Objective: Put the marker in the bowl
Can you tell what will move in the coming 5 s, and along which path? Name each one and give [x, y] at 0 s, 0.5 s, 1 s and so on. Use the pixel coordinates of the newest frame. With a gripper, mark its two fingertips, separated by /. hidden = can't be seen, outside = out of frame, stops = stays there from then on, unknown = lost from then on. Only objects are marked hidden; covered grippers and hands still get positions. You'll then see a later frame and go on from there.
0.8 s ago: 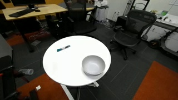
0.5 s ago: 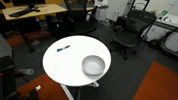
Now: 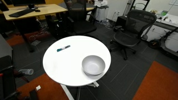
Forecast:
teal marker: [63, 48] [63, 48] [63, 48] [63, 48] [63, 48] [63, 48] [63, 48] [63, 48] [63, 48] [64, 48] [66, 46]
gripper: [7, 10]/[10, 4] [25, 19]/[25, 14] [41, 32]/[38, 27] [51, 38]/[47, 33] [59, 41]/[54, 36] [65, 43]/[61, 39] [66, 46]/[62, 42] [66, 49]/[63, 44] [67, 50]/[64, 46] [66, 49]/[65, 47] [68, 46]/[67, 45]

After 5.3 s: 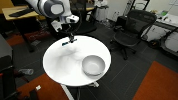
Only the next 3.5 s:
teal marker: [70, 42] [78, 42] [87, 47] [93, 52] [94, 57] [94, 61] [94, 68] [94, 68]
gripper: [72, 42]/[71, 42] [81, 42]/[81, 41] [91, 47]/[90, 46] [98, 52]/[96, 51] [98, 58]/[97, 56] [98, 60]/[95, 57] [101, 60]/[94, 54] [102, 60]/[94, 53]

